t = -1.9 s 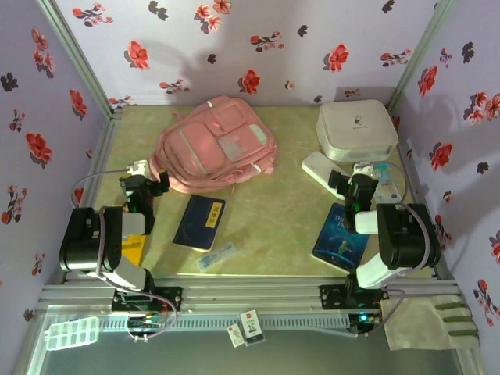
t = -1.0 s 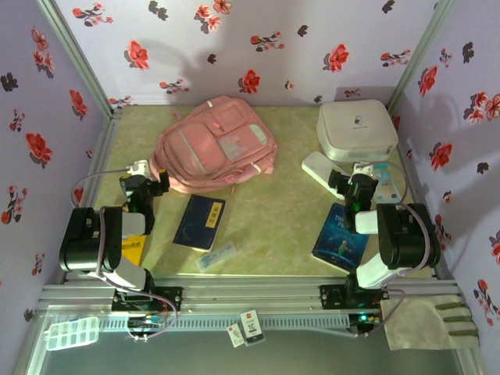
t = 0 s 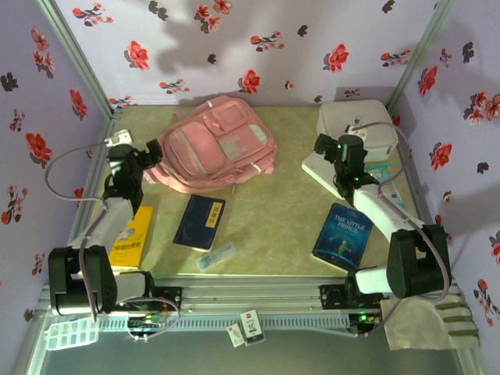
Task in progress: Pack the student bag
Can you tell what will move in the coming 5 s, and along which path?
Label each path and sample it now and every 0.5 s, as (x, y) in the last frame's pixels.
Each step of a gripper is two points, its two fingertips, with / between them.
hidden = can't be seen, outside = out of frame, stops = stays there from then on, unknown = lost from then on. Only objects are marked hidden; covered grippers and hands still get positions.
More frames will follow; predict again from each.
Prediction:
pink backpack: (214, 145) (214, 145) (220, 145) (225, 144) (230, 144) (231, 144) (234, 144) (240, 144) (242, 148) (242, 148) (235, 149)
robot's left gripper: (123, 151)/(150, 142) (156, 172)/(177, 160) (179, 167)/(197, 159) (193, 169)/(212, 163) (171, 167)/(186, 159) (178, 171)/(184, 167) (191, 163)/(193, 162) (213, 176)/(222, 173) (204, 168)/(225, 166) (220, 149)/(239, 148) (202, 155)/(218, 149)
robot's right gripper: (325, 138)/(351, 148) (264, 157)/(286, 168) (253, 155)/(271, 167) (264, 150)/(281, 163) (266, 156)/(282, 170) (261, 159)/(277, 172) (264, 151)/(275, 160) (273, 139)/(286, 147) (285, 148)/(301, 153) (277, 155)/(292, 158) (275, 160)/(290, 161)

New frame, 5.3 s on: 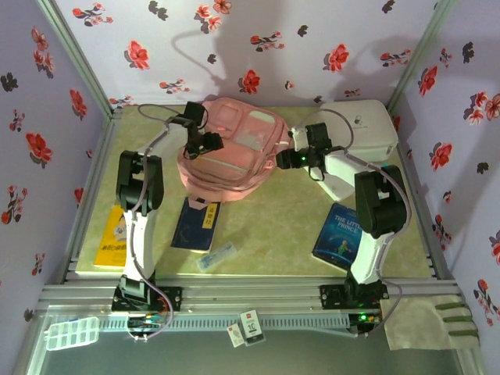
robot's left gripper: (201, 155)/(217, 148) (201, 155)/(217, 148) (201, 155)/(217, 148) (203, 154)/(219, 147) (232, 147)/(245, 142) (239, 153)/(248, 148) (239, 153)/(248, 148) (240, 153)/(249, 147) (236, 150)/(250, 143) (216, 174)/(236, 168) (231, 196)/(251, 193)
robot's right gripper: (278, 160)/(291, 157) (279, 174)/(291, 162) (279, 174)/(285, 167) (279, 168)/(279, 168) (279, 169)/(279, 169) (277, 175)/(277, 174) (262, 190)/(262, 190) (253, 197)/(255, 194) (267, 181)/(282, 177) (269, 168)/(282, 177) (261, 166)/(263, 169)

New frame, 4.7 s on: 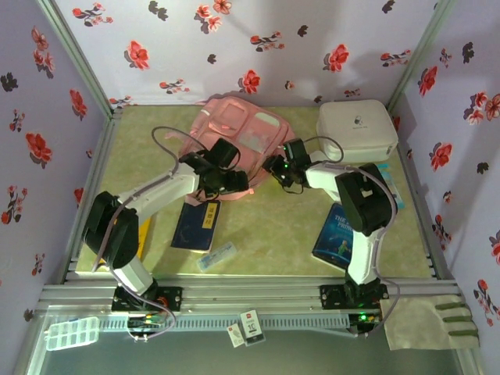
pink backpack: (235, 147) (233, 148) (230, 148) (230, 148) (230, 148) (232, 147) (231, 143) (239, 147) (246, 153) stops
robot's left gripper: (219, 190)/(242, 185) (236, 193)/(253, 191) (231, 187)/(243, 185) (232, 181)/(237, 181) (234, 182)/(236, 182) (228, 186)/(228, 186) (206, 181)/(207, 181) (231, 173)/(232, 173) (255, 194)/(255, 194) stops
robot's right gripper: (265, 168)/(273, 176) (260, 166)/(262, 168) (256, 163)/(258, 165) (256, 163)/(257, 164) (257, 163)/(259, 165) (263, 165)/(264, 166) (265, 159)/(266, 161) (279, 144)/(283, 149) (292, 167)/(303, 180) (277, 177)/(286, 187) (280, 184)/(282, 186)

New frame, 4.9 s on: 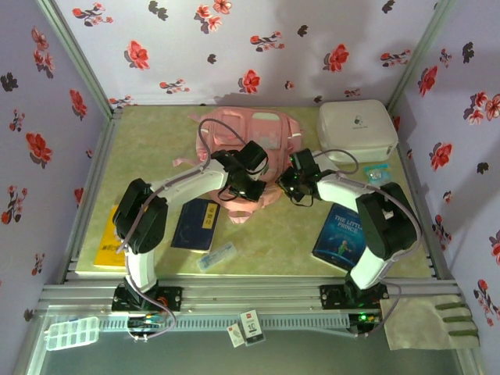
robot's left gripper: (255, 196)/(255, 196) (232, 196)/(232, 196) (231, 195)/(232, 195) (246, 197)/(246, 197) (254, 200)/(254, 200) (246, 199)/(247, 199) (219, 192)/(219, 192) (206, 177)/(207, 177) (203, 172)/(204, 172) (201, 172)/(201, 173) (180, 165)/(192, 166)
robot's right gripper: (280, 183)/(282, 187) (287, 180)/(288, 181) (286, 170)/(288, 172) (293, 158)/(305, 168) (282, 180)/(295, 191) (283, 185)/(292, 194) (285, 185)/(293, 192) (285, 183)/(292, 190) (283, 182)/(289, 187) (284, 182)/(290, 187) (277, 181)/(284, 186)

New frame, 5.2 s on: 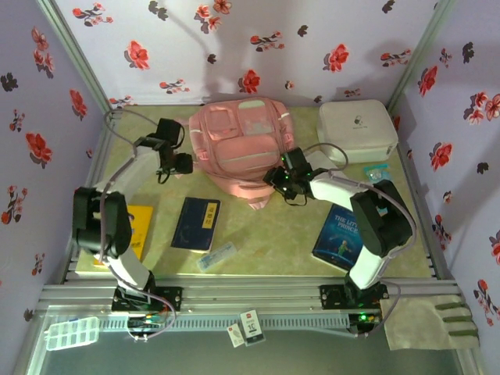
navy book with yellow label: (196, 224) (196, 224) (196, 224) (198, 221) (200, 217) (200, 217) (201, 216) (202, 214) (204, 212) (205, 210) (204, 204)
robot's left gripper: (169, 169)/(186, 167) (165, 217)/(186, 210) (169, 222)/(186, 215) (171, 221)/(185, 215) (167, 217)/(182, 209) (177, 226)/(190, 215) (182, 225)/(191, 217) (186, 215)/(194, 207) (195, 207)/(202, 201) (187, 214)/(195, 208) (183, 218)/(192, 211)
robot's right gripper: (268, 180)/(278, 188) (254, 174)/(270, 177) (212, 209)/(223, 204) (210, 208)/(217, 205) (202, 194)/(212, 191) (212, 202)/(219, 199) (213, 203)/(218, 202) (216, 201)/(220, 199) (217, 199)/(221, 198) stops

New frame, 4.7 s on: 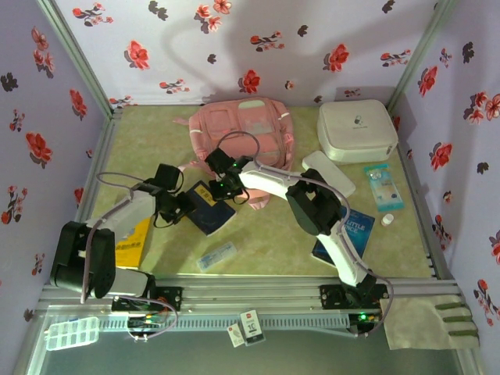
navy book with yellow label: (205, 209) (202, 200) (199, 192) (199, 176) (210, 134) (219, 121) (231, 124) (247, 136) (305, 146) (315, 157) (316, 159)
robot's left gripper: (185, 215)/(193, 209) (186, 215)/(194, 209) (191, 208)/(192, 207) (185, 174)/(186, 173) (199, 136)/(200, 135) (206, 118)/(207, 117) (207, 127)/(208, 125) (207, 150)/(221, 137) (238, 149)/(262, 155) (250, 160)/(261, 171) (249, 159)/(257, 169)
robot's right gripper: (218, 198)/(221, 197) (219, 198)/(221, 197) (218, 198)/(226, 196) (226, 173)/(242, 173) (232, 150)/(247, 163) (235, 125)/(237, 142) (241, 126)/(242, 132) (262, 138)/(263, 139) (314, 149)/(316, 150) (324, 159)/(326, 160) (324, 160)/(326, 161)

